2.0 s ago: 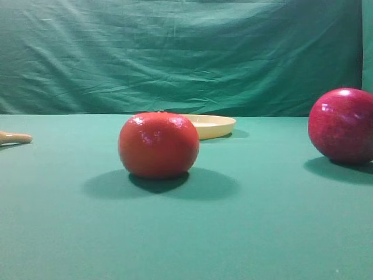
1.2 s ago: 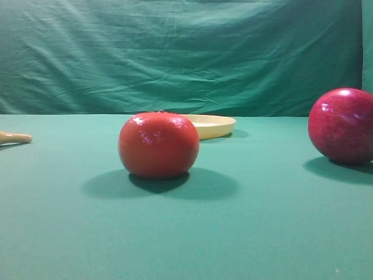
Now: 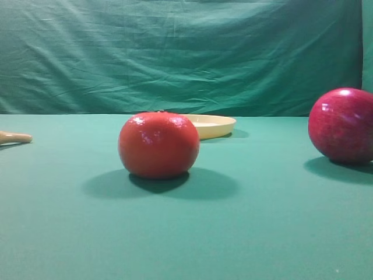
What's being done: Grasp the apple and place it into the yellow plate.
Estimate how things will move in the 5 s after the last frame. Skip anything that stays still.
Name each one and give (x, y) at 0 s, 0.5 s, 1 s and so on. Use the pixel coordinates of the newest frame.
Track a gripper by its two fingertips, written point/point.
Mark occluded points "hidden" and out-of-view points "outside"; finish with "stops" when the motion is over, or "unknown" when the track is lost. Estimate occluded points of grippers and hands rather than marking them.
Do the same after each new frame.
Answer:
red apple: (346, 126) (346, 126) (346, 126) (346, 126) (346, 126) (346, 126) (346, 126) (325, 97) (301, 63) (265, 43) (228, 68)
black robot gripper: outside outside outside outside (364, 55)/(372, 54) (348, 87)/(372, 84) (330, 125)/(371, 119) (303, 107)/(346, 105) (274, 79)/(317, 82) (235, 62)/(276, 69) (203, 79)/(243, 82)

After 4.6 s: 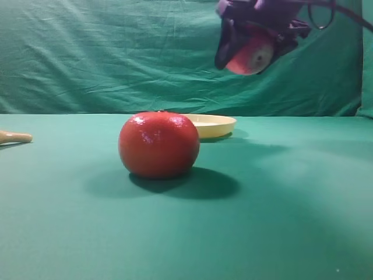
red apple: (249, 50) (223, 73) (196, 95) (185, 106) (200, 105) (205, 105) (201, 106) (197, 106) (188, 106) (200, 106) (191, 106)
black robot gripper: (219, 68)/(258, 73) (199, 81)/(239, 85) (178, 95)/(219, 96) (174, 64)/(210, 62) (191, 16)/(209, 19) outside outside outside outside outside outside

